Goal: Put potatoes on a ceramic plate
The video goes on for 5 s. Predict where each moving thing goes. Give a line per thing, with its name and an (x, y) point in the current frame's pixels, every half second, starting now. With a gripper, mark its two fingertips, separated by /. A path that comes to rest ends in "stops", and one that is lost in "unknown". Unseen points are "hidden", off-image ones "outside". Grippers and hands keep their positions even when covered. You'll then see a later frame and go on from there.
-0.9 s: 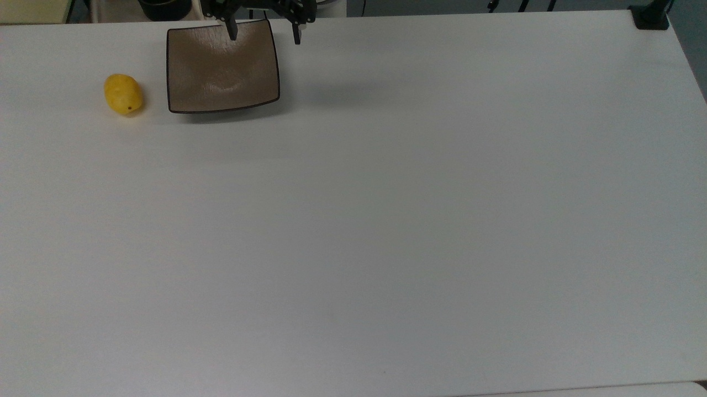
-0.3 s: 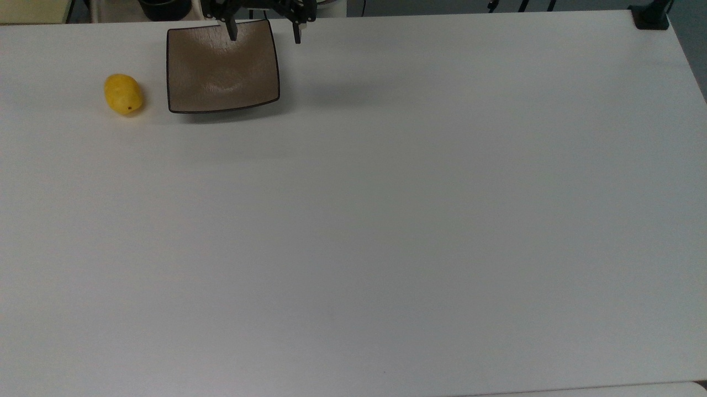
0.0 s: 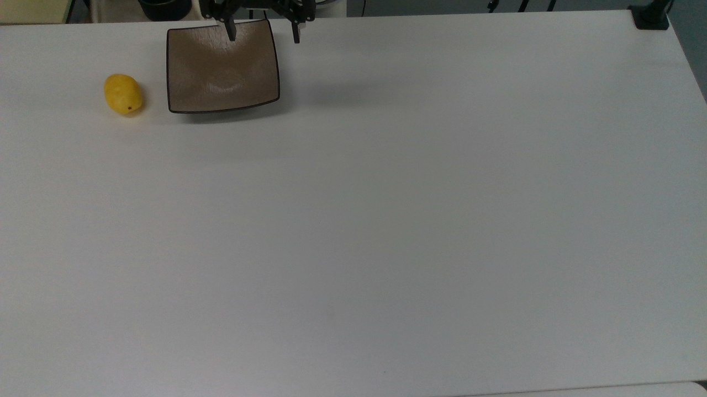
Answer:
yellow potato: (124, 95) (124, 95) (124, 95) (124, 95) (124, 95) (124, 95) (124, 95) (122, 96) (119, 95) (121, 92) (137, 81)
gripper: (236, 36)/(294, 38) (177, 23)/(237, 21) (103, 10)/(163, 4) (65, 22)/(121, 10) (69, 59)/(120, 45) (73, 80)/(120, 66) (83, 88)/(128, 73) (97, 101)/(137, 85) (103, 101)/(133, 89) (101, 93)/(135, 86) (117, 79)/(151, 74)

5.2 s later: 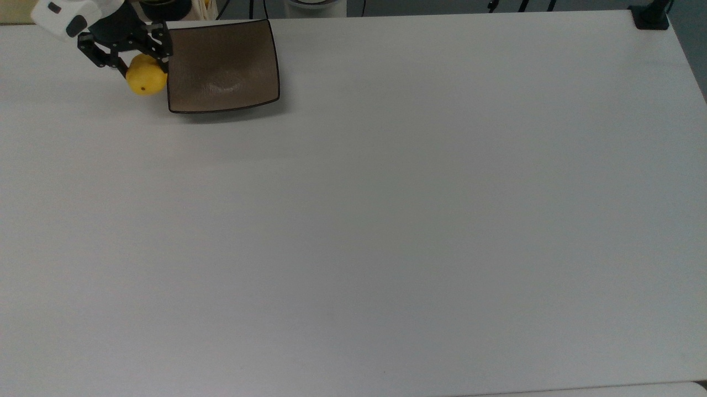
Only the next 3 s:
yellow potato: (146, 74) (179, 76) (225, 57) (244, 49) (237, 62) (219, 63) (223, 65)
gripper: (129, 75)/(163, 70) (163, 77)/(197, 71) (156, 76)/(203, 67) (157, 75)/(204, 66) (150, 60)/(199, 57) (180, 51)/(234, 52) (233, 19)/(291, 19)

